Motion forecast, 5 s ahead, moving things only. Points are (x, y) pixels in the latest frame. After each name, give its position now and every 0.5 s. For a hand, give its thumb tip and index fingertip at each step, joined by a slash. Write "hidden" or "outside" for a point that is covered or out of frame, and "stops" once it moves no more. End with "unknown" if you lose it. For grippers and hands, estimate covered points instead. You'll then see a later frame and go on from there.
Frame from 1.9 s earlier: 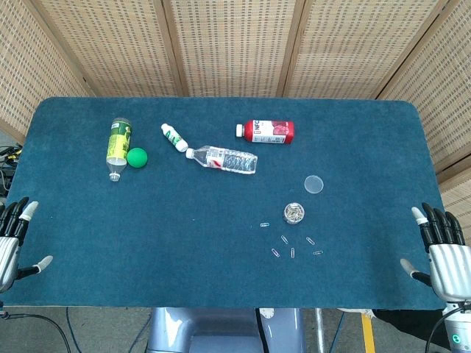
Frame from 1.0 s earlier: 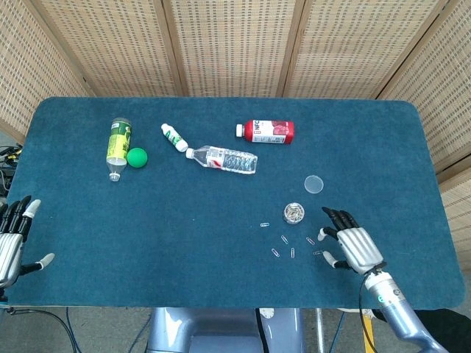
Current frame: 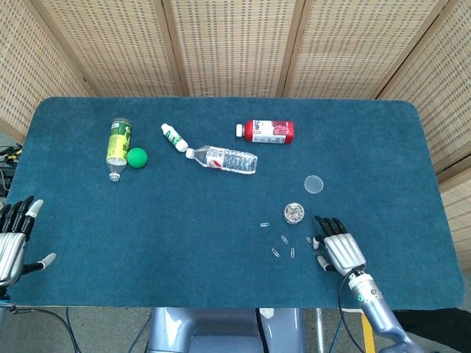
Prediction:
metal paper clip: (318, 253) (318, 253) (317, 253) (318, 253) (320, 249) (307, 228) hidden hidden hidden hidden hidden
right robot hand: (318, 257)/(316, 248) (317, 256)/(315, 248) (317, 255)/(316, 250) (317, 256)/(317, 252) (319, 250)/(320, 248) (308, 229)/(307, 226) (291, 216)/(291, 213) (287, 216)/(288, 212) (293, 214)/(292, 207) (296, 213)/(292, 203) (280, 240)/(274, 233)

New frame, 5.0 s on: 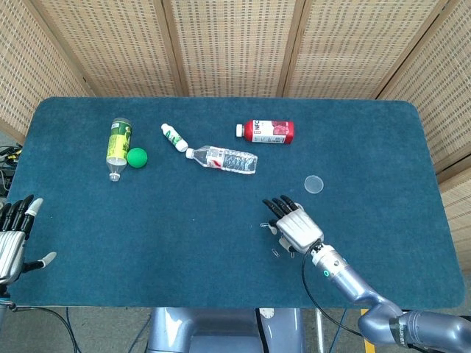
right robot hand: (280, 240)/(274, 233) (280, 252)/(274, 249) (290, 255)/(284, 250) (290, 255)/(286, 251) (292, 255)/(289, 252) (293, 254)/(291, 252) (292, 254)/(290, 252) (291, 253)/(289, 251) (295, 242)/(292, 240) (291, 223)/(289, 220) (293, 217)/(290, 213)

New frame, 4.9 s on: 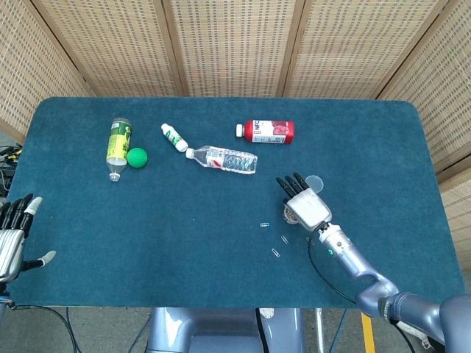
right robot hand: (291, 218)/(289, 214) (297, 215)/(295, 211) (299, 214)/(296, 210) (300, 214)/(296, 209) (300, 214)/(293, 203) (301, 214)/(291, 197) (290, 238)/(279, 223) (274, 253)/(263, 243) (273, 254)/(265, 248) (279, 254)/(274, 250) (283, 252)/(280, 248)

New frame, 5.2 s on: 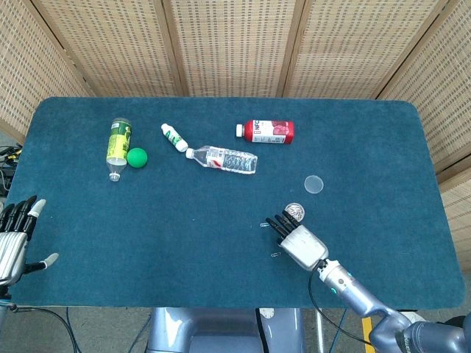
metal paper clip: (276, 254) (276, 254) (276, 254) (276, 254) (276, 254) (276, 254) (276, 254) (275, 254) (279, 239) (290, 217) (297, 215)
right robot hand: (284, 250)/(280, 246) (282, 249)/(277, 242) (276, 258)/(268, 239) (273, 260)/(267, 245) (272, 256)/(268, 247) (272, 255)/(270, 249) (274, 257)/(272, 251) (273, 257)/(273, 253) (278, 241)/(278, 238) (290, 218)/(290, 215) (297, 216)/(297, 213)

